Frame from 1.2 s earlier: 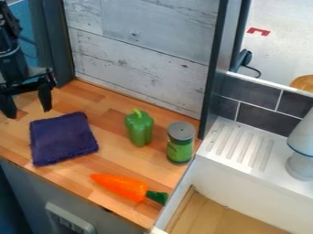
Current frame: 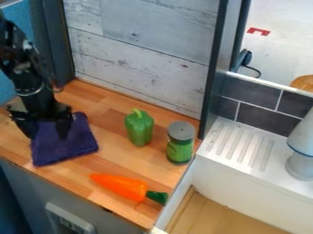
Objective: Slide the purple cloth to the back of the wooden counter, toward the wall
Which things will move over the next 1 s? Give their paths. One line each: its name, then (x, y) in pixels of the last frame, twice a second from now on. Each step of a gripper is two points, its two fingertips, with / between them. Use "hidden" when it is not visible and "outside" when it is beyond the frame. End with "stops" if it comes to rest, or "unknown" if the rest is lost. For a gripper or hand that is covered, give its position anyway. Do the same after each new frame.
purple cloth: (63, 138) (63, 134) (67, 120)
black robot gripper: (32, 138)/(63, 138) (42, 140)/(72, 142) (48, 128)/(78, 130)

